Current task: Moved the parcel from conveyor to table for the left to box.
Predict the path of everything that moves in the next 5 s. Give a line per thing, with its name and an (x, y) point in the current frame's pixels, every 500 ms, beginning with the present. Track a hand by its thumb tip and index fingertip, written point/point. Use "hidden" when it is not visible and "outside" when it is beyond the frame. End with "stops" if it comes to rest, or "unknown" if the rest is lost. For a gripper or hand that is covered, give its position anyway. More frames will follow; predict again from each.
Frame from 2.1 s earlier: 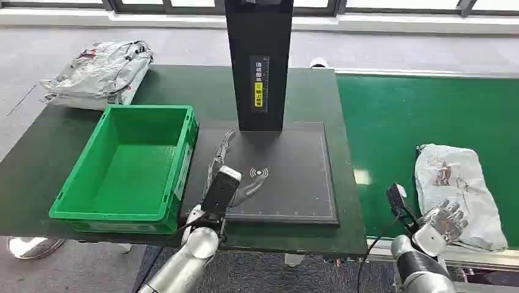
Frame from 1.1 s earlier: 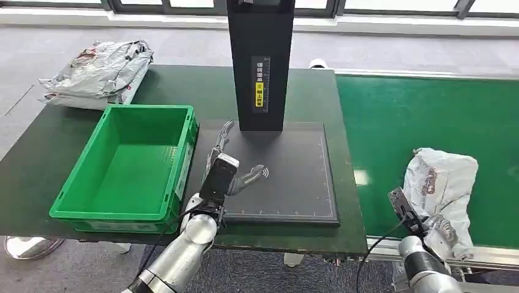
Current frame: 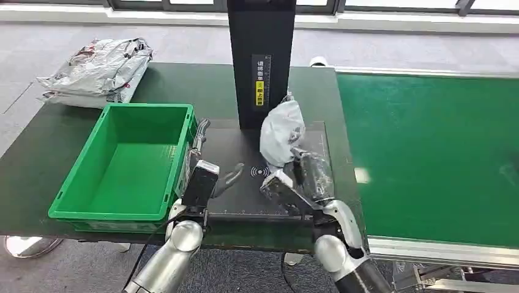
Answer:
small white parcel with dark red print: (284, 136) (247, 176) (247, 174) (248, 176) (250, 179) (255, 179) (247, 172) (240, 147) (232, 123) (162, 112) (168, 116)
large white parcel with red and black print: hidden (517, 159) (515, 161) (513, 165) (512, 168) (509, 172) (508, 175) (506, 177) (504, 180) (502, 182) (500, 185)
left robot hand: (242, 165)/(208, 121) (244, 161)/(210, 117) (241, 160)/(205, 118) (239, 178)/(210, 134) (238, 199)/(219, 154) (246, 202)/(245, 185) (240, 176)/(234, 165) (228, 150)/(224, 140) (216, 123)/(213, 114) (183, 112)/(175, 99) (194, 113)/(187, 99)
right robot hand: (288, 165)/(294, 150) (261, 191)/(255, 179) (267, 193)/(286, 148) (282, 187)/(314, 141) (300, 180)/(341, 140) (306, 185)/(347, 150) (312, 185)/(353, 153) (320, 185)/(363, 155) (328, 185)/(374, 158) (370, 175)/(429, 154) (409, 180)/(479, 165)

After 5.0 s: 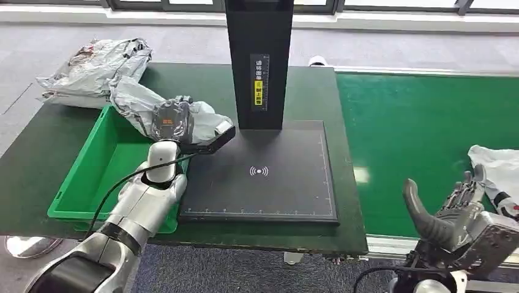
small white parcel with dark red print: (168, 116) (173, 136) (173, 141) stops
large white parcel with red and black print: (500, 185) (498, 186) (496, 187) (495, 188) (492, 189) (490, 191) (487, 192) (485, 193) (483, 193) (480, 193) (477, 193)
left robot hand: (194, 113)/(187, 99) (203, 112)/(191, 68) (208, 113)/(195, 63) (212, 115)/(199, 63) (246, 112)/(232, 69) (284, 113)/(261, 71) (301, 154)/(279, 106) (288, 170)/(266, 129) (283, 178)/(261, 137) (277, 179)/(255, 139) (270, 179)/(247, 141)
right robot hand: (409, 180)/(479, 165) (430, 189)/(507, 181) (438, 193)/(514, 190) (443, 196)/(517, 198) (448, 203)/(517, 211) (428, 204)/(496, 202) (405, 193)/(464, 175) (416, 199)/(461, 186) (422, 215)/(465, 199) (424, 220)/(465, 203) (425, 220)/(465, 202)

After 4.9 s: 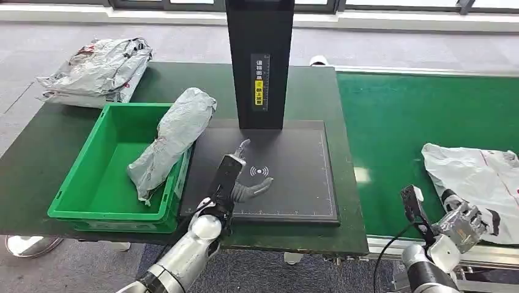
large white parcel with red and black print: (478, 193) (474, 193) (471, 193) (468, 193) (464, 194) (459, 195) (433, 192) (377, 184) (321, 176) (307, 176) (304, 178)
left robot hand: (272, 179)/(249, 140) (263, 180)/(238, 144) (259, 179)/(234, 143) (257, 178)/(230, 143) (253, 177)/(227, 143) (251, 176)/(225, 142) (250, 174)/(223, 141) (250, 171)/(222, 136) (250, 167)/(222, 131) (250, 166)/(221, 129) (249, 165)/(220, 127)
right robot hand: (425, 219)/(465, 202) (426, 220)/(465, 203) (427, 220)/(465, 204) (427, 216)/(466, 206) (425, 209)/(449, 204) (423, 204)/(435, 202) (398, 199)/(409, 194) (338, 189)/(346, 181) (278, 180)/(284, 167) (270, 178)/(286, 152) (275, 177)/(303, 138)

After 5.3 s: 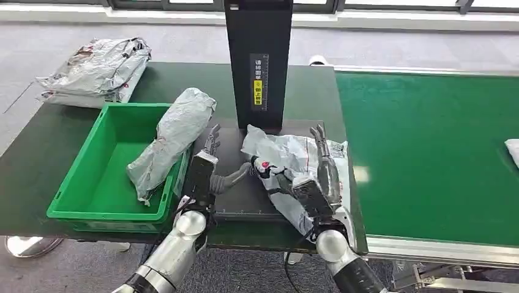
small white parcel with dark red print: (170, 143) (170, 143) (170, 143) (170, 143) (170, 143) (170, 143) (170, 143) (170, 143) (170, 143) (163, 145) (158, 146)
large white parcel with red and black print: (302, 180) (292, 191) (290, 192) (290, 194) (291, 195) (278, 178) (267, 147) (237, 130) (180, 115) (150, 127) (133, 137)
narrow white parcel with red print: (514, 152) (513, 156) (510, 160) (508, 163) (507, 167) (505, 171) (503, 175) (502, 178) (500, 181) (498, 183) (495, 184)
left robot hand: (249, 164)/(219, 125) (275, 196)/(264, 146) (272, 206)/(270, 155) (267, 224)/(285, 183) (269, 229)/(290, 195) (259, 177)/(267, 149) (242, 120)/(245, 93) (207, 98)/(208, 67) (152, 83)/(150, 54) (144, 103)/(137, 83) (146, 119)/(137, 103)
right robot hand: (278, 176)/(314, 129) (308, 164)/(349, 128) (314, 163)/(358, 130) (314, 165)/(354, 130) (315, 168)/(351, 133) (325, 170)/(365, 138) (356, 164)/(404, 137) (376, 161)/(429, 138) (385, 163)/(439, 142) (398, 167)/(454, 148) (406, 170)/(465, 152)

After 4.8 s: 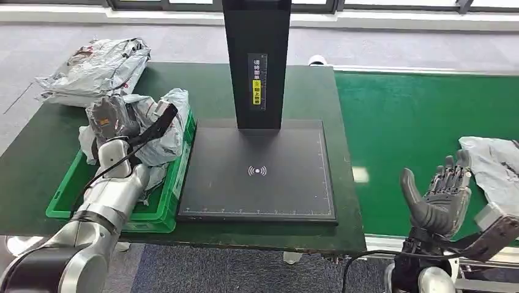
large white parcel with red and black print: (132, 134) (135, 142) (156, 127) (153, 116) (140, 121) (124, 131) (105, 122) (114, 123) stops
narrow white parcel with red print: (496, 184) (493, 185) (491, 185) (487, 185) (484, 185) (480, 185) (477, 185) (473, 185) (470, 185) (467, 185) (463, 186)
left robot hand: (139, 115)/(130, 100) (157, 124)/(147, 109) (167, 99)/(135, 71) (150, 89)/(108, 48) (128, 79)/(101, 39) (105, 69)/(98, 34) (66, 56)/(53, 23) (73, 32)/(54, 1) (105, 16)/(73, 0) (152, 28)/(122, 0) (237, 125)/(212, 79)
right robot hand: (405, 169)/(464, 151) (407, 172)/(465, 153) (418, 181)/(476, 163) (416, 182)/(475, 163) (404, 185)/(459, 162) (389, 189)/(440, 160) (389, 191)/(439, 161) (406, 199)/(459, 174) (410, 202)/(462, 176) (410, 193)/(465, 171) (404, 192)/(465, 170)

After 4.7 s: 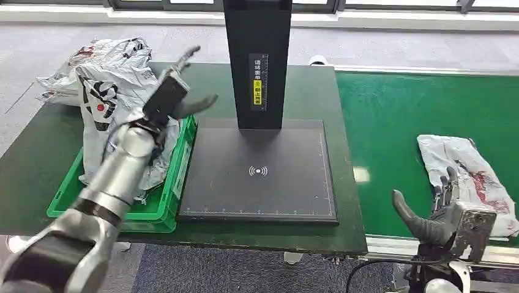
narrow white parcel with red print: (465, 186) (461, 186) (457, 186) (453, 186) (448, 186) (438, 186) (428, 186) (405, 171) (358, 159) (285, 168) (241, 174)
left robot hand: (217, 97)/(199, 47) (251, 143)/(221, 101) (255, 162)/(226, 125) (247, 165)/(217, 130) (242, 171)/(212, 136) (238, 170)/(208, 136) (234, 169)/(204, 136) (231, 168)/(201, 136) stops
right robot hand: (396, 191)/(451, 168) (410, 193)/(474, 172) (414, 205)/(451, 195) (415, 213)/(439, 197) (417, 214)/(443, 200) (417, 213)/(438, 202) (417, 212)/(433, 203) (404, 197)/(414, 188) (364, 188)/(369, 177) (298, 204)/(295, 190) (259, 213)/(251, 197)

